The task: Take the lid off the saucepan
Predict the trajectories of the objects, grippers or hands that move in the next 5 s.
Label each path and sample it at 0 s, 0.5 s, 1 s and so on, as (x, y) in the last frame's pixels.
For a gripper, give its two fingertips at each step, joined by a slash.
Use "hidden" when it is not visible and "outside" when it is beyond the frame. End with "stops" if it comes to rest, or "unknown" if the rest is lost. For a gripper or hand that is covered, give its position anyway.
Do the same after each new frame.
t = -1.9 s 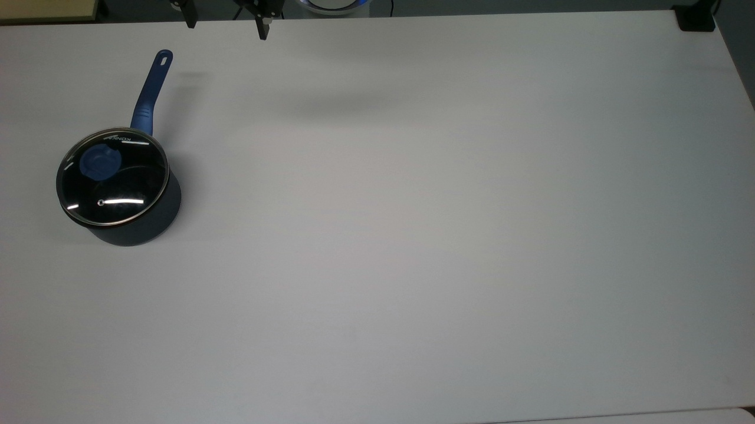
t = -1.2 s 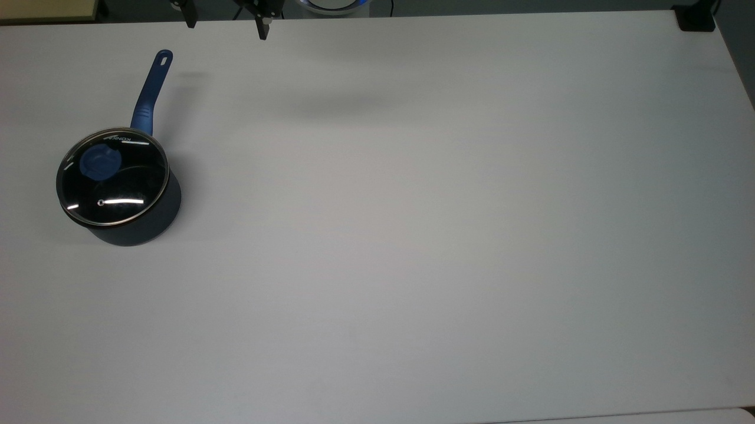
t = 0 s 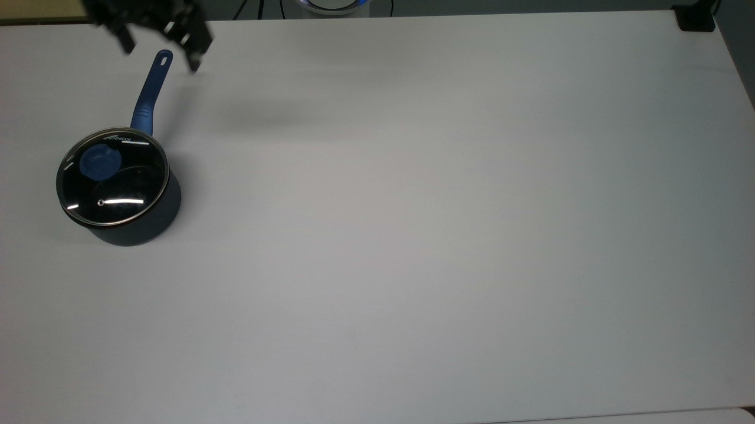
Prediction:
gripper: (133, 49)/(193, 66) (74, 85)/(127, 103) (79, 133)/(127, 152) (78, 146)/(125, 166) (77, 160)/(122, 181) (77, 161)/(120, 181) (88, 160)/(132, 179) (95, 165)/(127, 179) (95, 165)/(127, 179) (84, 157)/(116, 170) (82, 154)/(122, 170)

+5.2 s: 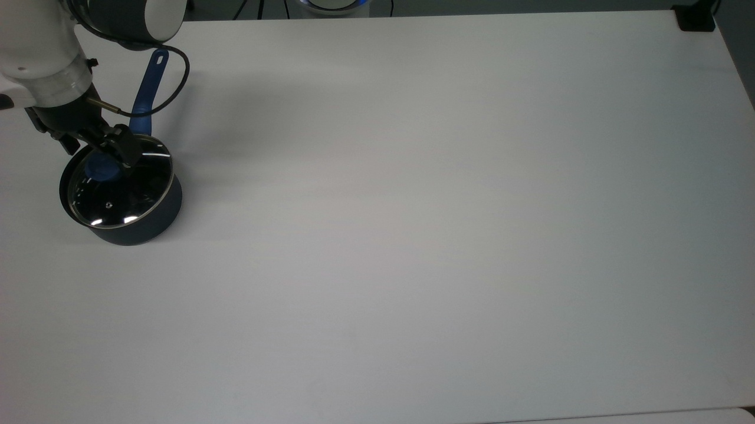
gripper: (77, 151)/(128, 171) (86, 152)/(136, 171) (91, 155)/(139, 173) (89, 157)/(136, 175) (85, 165)/(130, 182) (98, 165)/(141, 181) (99, 166)/(140, 181) (99, 167)/(139, 181) (94, 165)/(138, 180) (89, 161)/(132, 176) (92, 164)/(130, 177)

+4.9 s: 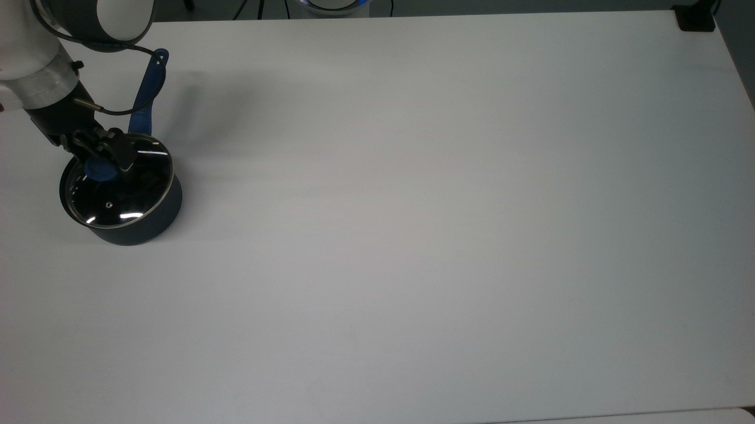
glass lid with blue knob: (119, 180) (119, 180) (118, 179) (117, 179) (114, 176) (112, 168) (143, 157) (223, 162) (290, 179) (316, 181) (328, 163)
gripper: (92, 163)/(130, 177) (95, 163)/(129, 175) (96, 163)/(127, 173) (96, 163)/(127, 173) (90, 159)/(122, 170) (84, 152)/(119, 163) (116, 136)/(157, 144) (196, 139)/(236, 145) (274, 164)/(311, 171) (299, 168)/(335, 174) (313, 146)/(348, 149)

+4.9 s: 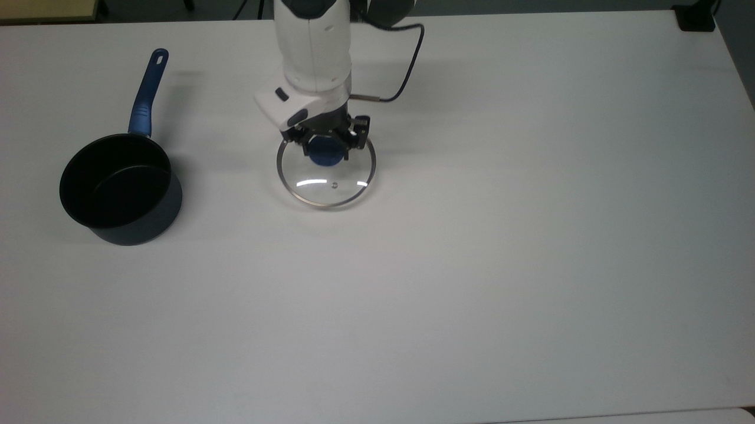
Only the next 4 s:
glass lid with blue knob: (327, 165) (335, 151) stops
gripper: (310, 151)/(346, 154) (320, 139)/(355, 140) (318, 137)/(352, 139) (318, 137)/(352, 139) (318, 137)/(352, 139) (310, 135)/(357, 137) (296, 124)/(346, 127) (244, 52)/(305, 62) (247, 51)/(309, 60)

